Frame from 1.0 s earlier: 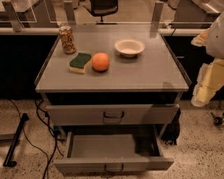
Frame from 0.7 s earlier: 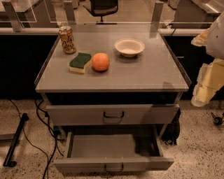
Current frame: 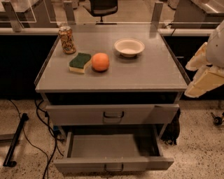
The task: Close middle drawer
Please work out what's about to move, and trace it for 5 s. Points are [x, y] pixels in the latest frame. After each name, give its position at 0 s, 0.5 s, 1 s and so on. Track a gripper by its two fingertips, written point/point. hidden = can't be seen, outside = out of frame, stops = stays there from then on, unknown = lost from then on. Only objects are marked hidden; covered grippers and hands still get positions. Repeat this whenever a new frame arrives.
robot gripper: [187, 67]/[187, 94] [181, 99]/[181, 103] [173, 121]/[173, 125] [173, 124]/[173, 129] [175, 131]/[175, 136] [177, 140]/[177, 145] [173, 151]/[173, 155] [168, 162]/[168, 166] [166, 166]/[166, 170] [165, 167]/[165, 170] [163, 167]/[163, 171]

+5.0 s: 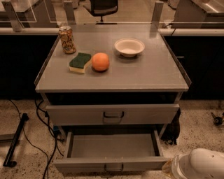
gray drawer with black handle: [113, 150] [113, 150] [113, 150] [113, 150] [113, 150] [113, 146] [113, 143] [113, 139] [113, 134] [113, 130] [112, 128]
robot gripper: [163, 167]/[163, 171] [160, 169]/[160, 173] [157, 170]/[158, 173] [155, 169]/[155, 172] [152, 166]/[153, 170] [148, 162]/[148, 166] [144, 158]/[145, 162] [143, 152]/[143, 156] [142, 145]/[142, 149] [140, 141]/[141, 144] [139, 139]/[139, 143]

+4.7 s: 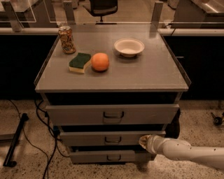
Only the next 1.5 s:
robot gripper: [140, 139]/[140, 143] [139, 139]/[139, 143] [139, 142]/[139, 146] [139, 144]/[139, 148]

